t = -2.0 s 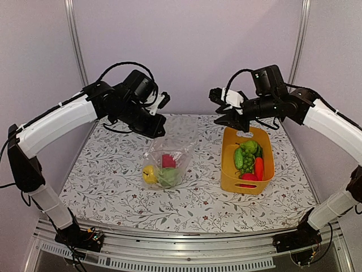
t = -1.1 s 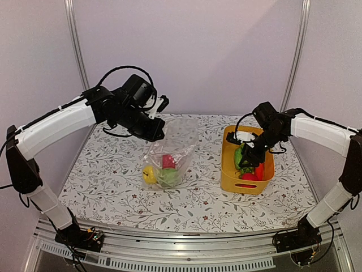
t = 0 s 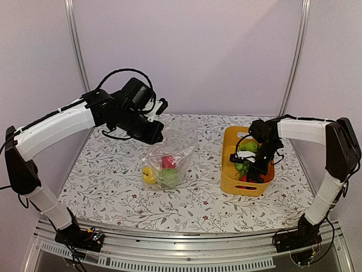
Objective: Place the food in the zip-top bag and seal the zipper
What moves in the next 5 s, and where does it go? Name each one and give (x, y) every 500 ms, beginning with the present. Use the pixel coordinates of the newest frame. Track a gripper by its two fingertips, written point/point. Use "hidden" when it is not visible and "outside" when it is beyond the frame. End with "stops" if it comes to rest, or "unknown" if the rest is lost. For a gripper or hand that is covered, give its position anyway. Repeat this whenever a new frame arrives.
red apple: (248, 181) (245, 165) (235, 136) (212, 114) (193, 124) (176, 151) (178, 161) (179, 164) stops
robot's right gripper: (248, 187)/(251, 173) (245, 173)/(248, 162) (238, 138)/(240, 126) (216, 114)/(216, 102) (193, 127)/(193, 115) (185, 134)/(188, 116) (208, 123)/(215, 105) (236, 135)/(246, 121) (254, 146)/(263, 137) (254, 160)/(262, 153) (254, 162)/(259, 158)

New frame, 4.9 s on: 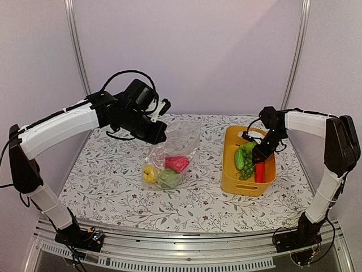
bunch of green grapes: (247, 166) (248, 166) (246, 165) (247, 126) (244, 108) (231, 105) (215, 112) (201, 111) (192, 115) (185, 125) (179, 142)
robot's left gripper: (165, 139)/(165, 139) (165, 141)/(165, 141) (163, 143)/(163, 143) (164, 142)/(164, 142) (166, 140)/(166, 140) (167, 140)/(167, 140) (167, 139)/(167, 139) (169, 139)/(169, 139) (170, 139)/(170, 139) (169, 138)/(169, 138) (165, 131)/(165, 131)
robot's right gripper: (254, 162)/(259, 157) (255, 163)/(258, 160) (255, 147)/(255, 147) (256, 104)/(256, 104) (252, 65)/(252, 65) (237, 60)/(237, 60) (223, 66)/(223, 66) (202, 76)/(202, 76) (192, 83)/(192, 83) (187, 94)/(187, 94) (179, 110)/(179, 109)

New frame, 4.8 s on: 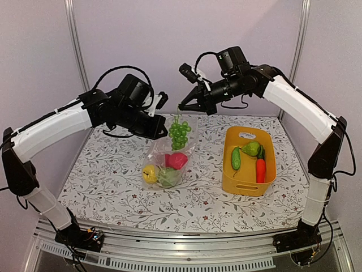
clear zip-top bag: (171, 154) (175, 155) (176, 157) stops
red apple: (178, 161) (185, 167) (188, 171) stops
bunch of green grapes: (179, 134) (178, 159) (177, 172) stops
green cucumber: (236, 159) (236, 159) (236, 159) (236, 159) (236, 159) (236, 159) (235, 159) (235, 157) (236, 146) (230, 120) (199, 126)
robot's left gripper: (167, 134)/(167, 134) (168, 126)/(168, 126) (167, 128)/(167, 128) (171, 128)/(171, 128) (171, 130)/(171, 130) (169, 132)/(169, 132) (169, 132)/(169, 132) (169, 133)/(169, 133) (169, 133)/(169, 133) (169, 133)/(169, 133) (171, 130)/(171, 130)
robot's right gripper: (180, 108)/(180, 108) (173, 117)/(174, 111) (193, 111)/(195, 97) (234, 116)/(239, 107) (242, 136)/(249, 131) (238, 154)/(246, 150) (235, 160)/(243, 156) (233, 161)/(241, 157) (239, 154)/(244, 152) (236, 128)/(240, 124) (203, 129)/(203, 119)

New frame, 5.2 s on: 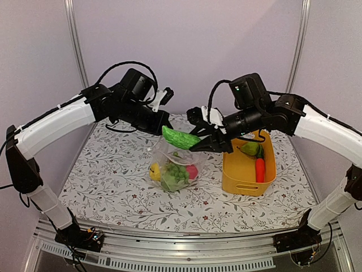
clear zip-top bag: (178, 158) (178, 159) (178, 160) (177, 160) (177, 160) (176, 160) (172, 161) (169, 158) (172, 159) stops
red apple: (189, 172) (189, 172) (189, 171) (189, 171) (189, 172) (189, 172) (187, 171) (183, 169) (184, 174) (184, 178) (183, 178)
bunch of green grapes: (178, 171) (178, 171) (178, 171) (178, 171) (178, 172) (177, 171) (174, 169) (169, 165) (171, 170) (171, 174) (170, 174)
green cucumber: (182, 139) (174, 144) (174, 147) (180, 154) (183, 157) (183, 157) (180, 155) (177, 152) (176, 157) (176, 160) (176, 161)
robot's left gripper: (172, 131)/(172, 131) (172, 133)/(172, 133) (172, 135)/(172, 135) (171, 135)/(171, 135) (171, 134)/(171, 134) (168, 133)/(172, 134) (159, 137)/(163, 138) (161, 130)/(161, 130) (161, 133)/(161, 133) (162, 136)/(162, 136) (160, 138)/(160, 138)
robot's right gripper: (191, 148)/(189, 137) (182, 151)/(180, 140) (182, 151)/(181, 140) (185, 156)/(183, 138) (185, 168)/(182, 152) (182, 164)/(182, 163) (180, 153)/(180, 153) (181, 149)/(181, 147) (201, 147)/(200, 132) (247, 142)/(249, 133) (261, 163)/(259, 147)

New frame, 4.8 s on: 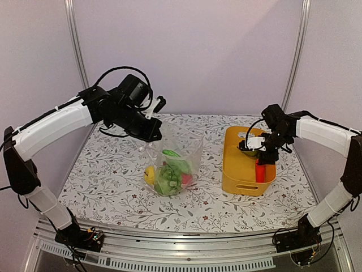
orange-red carrot: (260, 168) (261, 168) (257, 168) (254, 169) (253, 170) (251, 170) (246, 159) (235, 128) (224, 99) (199, 107) (177, 119)
robot's right gripper: (259, 164)/(259, 149) (264, 167)/(260, 151) (252, 159)/(250, 143) (252, 161)/(250, 144) (259, 174)/(254, 158) (256, 172)/(254, 163) (258, 160)/(256, 153) (255, 132)/(253, 124) (226, 104)/(225, 95) (195, 114)/(191, 106) (179, 125)/(176, 117)

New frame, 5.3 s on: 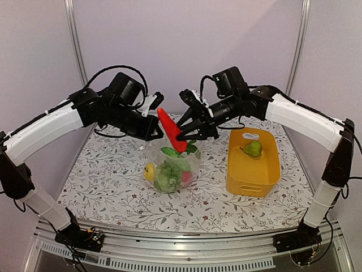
clear zip-top bag: (172, 159) (172, 161) (173, 165) (172, 165) (172, 165) (171, 166) (167, 168) (168, 172) stops
green cucumber: (175, 159) (175, 159) (175, 159) (176, 158) (175, 159) (175, 159) (169, 160) (169, 164) stops
orange-red carrot: (175, 133) (176, 144) (177, 157) (177, 158) (176, 160) (175, 160) (171, 161) (172, 164) (172, 165) (171, 170) (171, 169)
robot's left gripper: (162, 136)/(162, 136) (161, 138)/(161, 138) (162, 138)/(162, 138) (165, 138)/(166, 138) (167, 137)/(167, 137) (167, 135)/(168, 135) (160, 126)/(165, 126) (114, 134)/(120, 139) (142, 167)/(149, 177) (147, 159)/(149, 161) (150, 155)/(151, 157)
robot's right gripper: (177, 138)/(174, 131) (178, 150)/(177, 142) (183, 160)/(183, 153) (185, 163)/(183, 152) (182, 163)/(178, 143) (173, 163)/(171, 148) (166, 162)/(165, 154) (167, 165)/(167, 157) (170, 165)/(169, 157) (171, 168)/(170, 155) (171, 167)/(170, 152)

